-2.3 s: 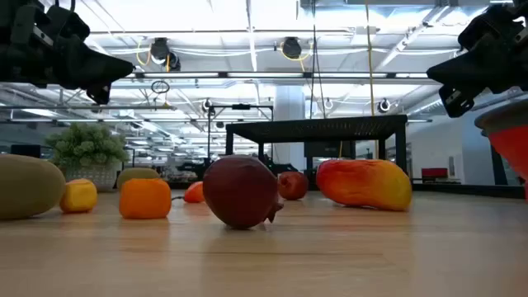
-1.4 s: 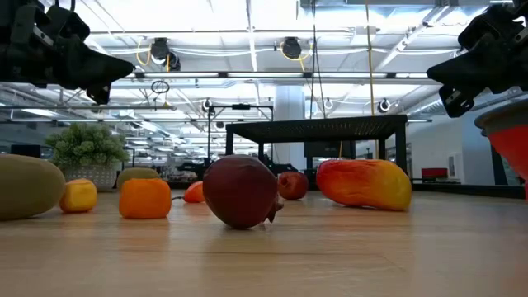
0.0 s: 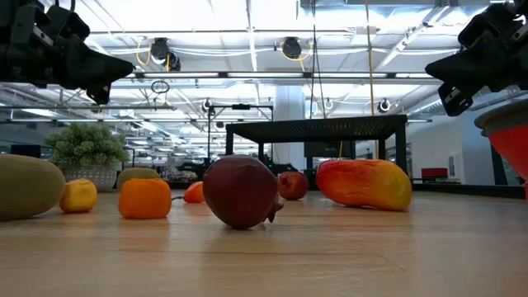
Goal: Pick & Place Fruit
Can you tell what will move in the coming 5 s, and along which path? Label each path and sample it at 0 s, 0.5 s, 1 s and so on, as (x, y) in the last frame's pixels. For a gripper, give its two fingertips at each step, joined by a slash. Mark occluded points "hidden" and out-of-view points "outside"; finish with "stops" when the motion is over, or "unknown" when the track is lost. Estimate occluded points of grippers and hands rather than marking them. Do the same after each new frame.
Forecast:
red and grey colander: (521, 142) (521, 142) (521, 142) (521, 142) (521, 142) (521, 142) (521, 142) (521, 142) (521, 142) (521, 142) (523, 131)
robot's right gripper: (426, 74)/(425, 74) (425, 74)/(425, 74) (431, 25)/(431, 25) (520, 28)/(520, 28) outside outside outside outside outside outside outside

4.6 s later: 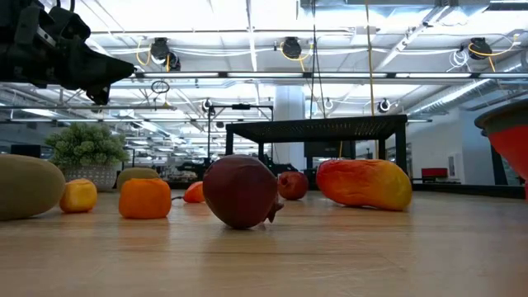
red and grey colander: (521, 142) (524, 128) (524, 102) (495, 40) (446, 0) (363, 21) (328, 21) (328, 29) (328, 37) (332, 39) (332, 39)
robot's left gripper: (135, 70)/(134, 68) (135, 70)/(134, 68) (135, 70)/(134, 69) (135, 68)/(134, 66) (135, 45)/(134, 42) (133, 29)/(132, 26) (136, 24)/(135, 21) (162, 14)/(162, 11) outside outside outside
robot's right gripper: outside outside outside outside (461, 9)/(461, 10) (387, 44)/(387, 44) (357, 43)/(357, 43) (353, 47)/(353, 47) (359, 56)/(359, 57) (363, 58)/(363, 58) (364, 57)/(364, 57)

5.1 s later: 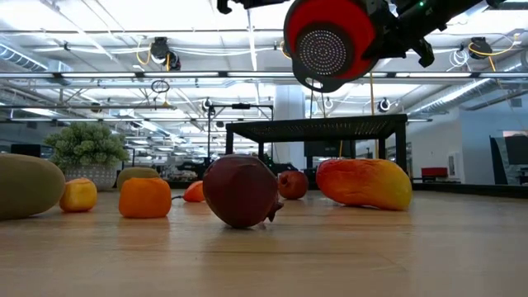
red and grey colander: (332, 39) (329, 34) (315, 31) (306, 32) (304, 32) (304, 33) (304, 40) (303, 44) (295, 41) (282, 42) (272, 43)
robot's left gripper: outside (277, 10)/(294, 3) (276, 12)/(293, 4) (273, 13)/(286, 10) (278, 15)/(279, 15) (276, 20)/(276, 20) (270, 34)/(270, 34) (273, 47)/(273, 47) (270, 56)/(270, 56) (260, 66)/(260, 66) (249, 59)/(249, 59)
robot's right gripper: (364, 57)/(364, 57) (361, 52)/(362, 53) (346, 53)/(347, 53) (338, 52)/(338, 52) (336, 51)/(337, 52) (330, 44)/(337, 53) (342, 18)/(348, 30) outside/(361, 7) outside outside outside

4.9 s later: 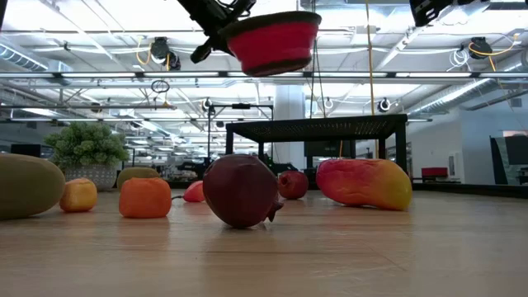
red and grey colander: (271, 43) (275, 45) (287, 69) (289, 83) (287, 84) (287, 88) (287, 94) stops
robot's left gripper: (249, 61)/(249, 61) (252, 65)/(252, 65) (261, 84)/(261, 84) (265, 94)/(265, 94) (262, 97)/(262, 97) (267, 99)/(267, 99) (266, 107)/(266, 107) (265, 108)/(265, 108) (263, 109)/(268, 106) (255, 111)/(267, 104) (234, 79)/(246, 71)
robot's right gripper: outside outside (414, 2)/(414, 2) stops

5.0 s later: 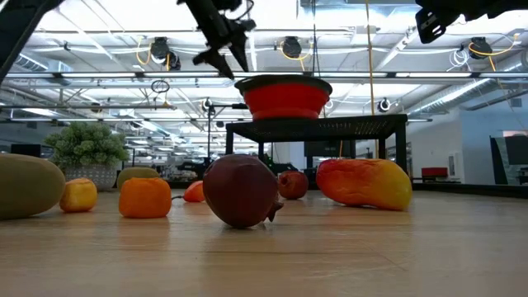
robot's left gripper: (234, 79)/(246, 71) (207, 45)/(214, 40) (226, 14)/(227, 13) (240, 5)/(240, 5) (216, 9)/(216, 9) (168, 7)/(168, 7) (132, 14)/(132, 14) (108, 13)/(107, 13) (84, 4)/(83, 3) stops
robot's right gripper: (415, 3)/(415, 3) (415, 3)/(415, 3) (415, 1)/(415, 1) outside outside outside outside outside (325, 28)/(325, 28) (349, 73)/(350, 76) (356, 92)/(366, 102)

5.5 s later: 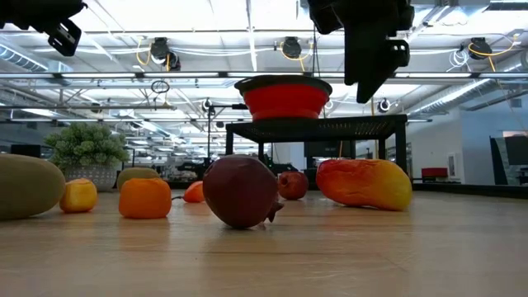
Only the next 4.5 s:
robot's right gripper: (349, 89)/(360, 103) (335, 83)/(355, 105) (323, 77)/(346, 103) (291, 52)/(316, 89) (330, 100)/(363, 120) (350, 140)/(383, 141) (344, 184)/(379, 183) (343, 203)/(375, 205) (342, 203)/(372, 206) (349, 204)/(375, 207)

